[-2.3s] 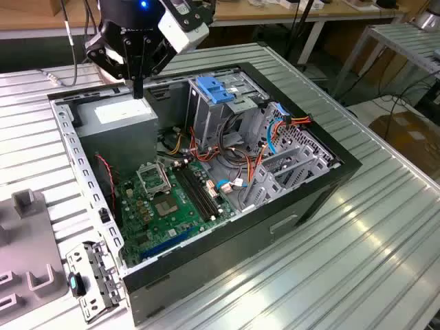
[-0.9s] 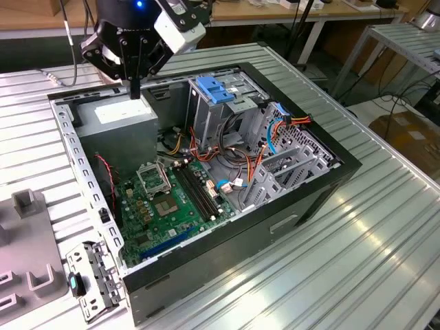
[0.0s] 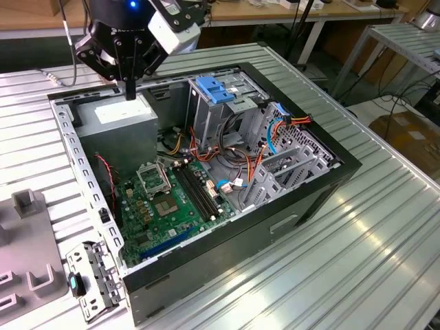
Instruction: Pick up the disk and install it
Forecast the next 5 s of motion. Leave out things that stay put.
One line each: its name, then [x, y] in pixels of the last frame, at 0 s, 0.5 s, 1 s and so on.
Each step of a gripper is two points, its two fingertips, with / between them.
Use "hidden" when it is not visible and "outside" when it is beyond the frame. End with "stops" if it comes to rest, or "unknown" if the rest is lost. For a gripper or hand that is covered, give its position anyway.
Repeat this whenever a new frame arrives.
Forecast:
gripper: [132, 100]/[132, 100] [129, 101]/[129, 101] [126, 101]/[125, 101] [122, 102]/[121, 102] [118, 103]/[118, 103] [114, 104]/[113, 104] [107, 106]/[107, 106] [102, 107]/[101, 107] [98, 108]/[97, 108] [95, 108]/[94, 108] [91, 109]/[91, 109]

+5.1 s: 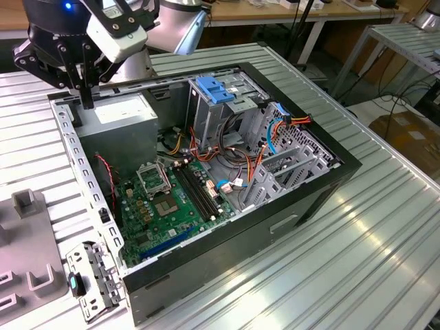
gripper: [91, 109]/[90, 109] [87, 110]/[87, 110] [82, 111]/[82, 111] [78, 112]/[78, 112] [74, 113]/[73, 113] [69, 114]/[68, 114] [63, 115]/[63, 115] [58, 116]/[58, 116] [52, 118]/[51, 118] [47, 119]/[46, 119] [42, 120]/[41, 120]

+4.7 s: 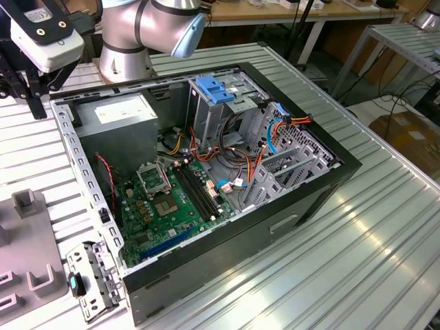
gripper: [45, 119]/[45, 119] [39, 121]/[38, 121] [33, 122]/[32, 122] [33, 122]/[32, 122] [32, 122]/[32, 122] [28, 123]/[28, 123] [21, 124]/[21, 124] [13, 126]/[12, 126] [4, 127]/[3, 127] outside outside

